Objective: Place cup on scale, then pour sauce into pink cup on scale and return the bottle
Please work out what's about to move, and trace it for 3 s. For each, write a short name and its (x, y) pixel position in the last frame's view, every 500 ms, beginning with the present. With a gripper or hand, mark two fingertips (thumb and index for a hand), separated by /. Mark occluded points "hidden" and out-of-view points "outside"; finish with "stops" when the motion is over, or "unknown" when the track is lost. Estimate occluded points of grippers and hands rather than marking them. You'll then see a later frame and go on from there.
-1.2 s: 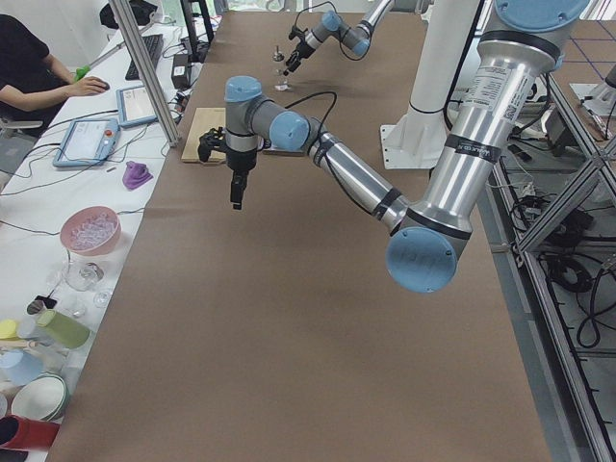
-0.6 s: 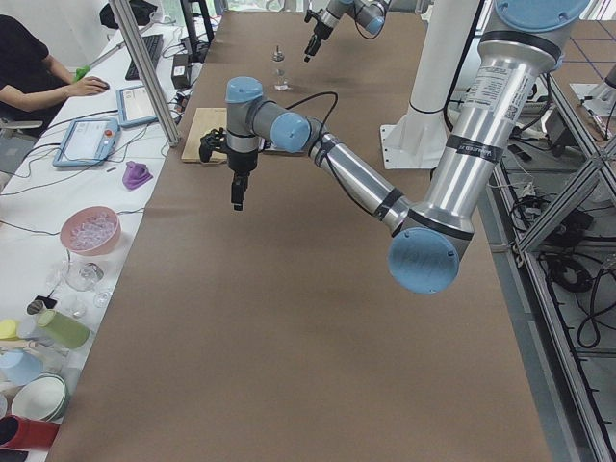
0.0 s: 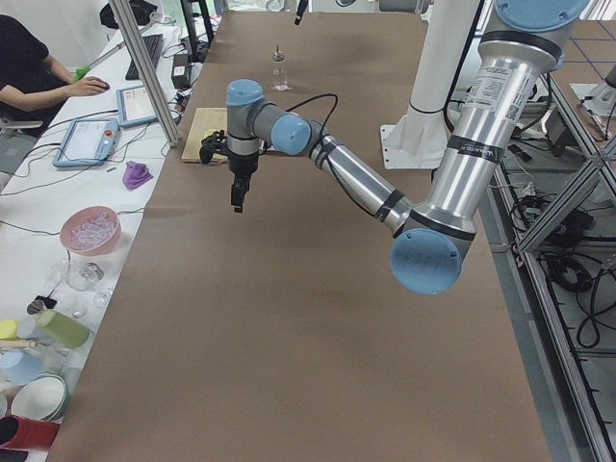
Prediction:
human hand (as seen in the image at the start) on the right: (98, 81)/(109, 86) (98, 81)/(109, 86) (98, 81)/(109, 86) (98, 81)/(109, 86) (84, 85)/(93, 90) (68, 89)/(76, 95) (61, 91)/(67, 97)
robot's left gripper: (238, 212)/(245, 192) (234, 209)/(242, 188) (207, 228)/(218, 206) (208, 283)/(217, 252) (223, 300)/(228, 267) (237, 314)/(241, 279) (249, 327)/(251, 292)
robot's right gripper: (297, 25)/(299, 21) (289, 10)/(288, 3) (289, 12)/(289, 6) (296, 14)/(296, 6) (303, 8)/outside (310, 9)/(310, 0) (310, 10)/(310, 2)

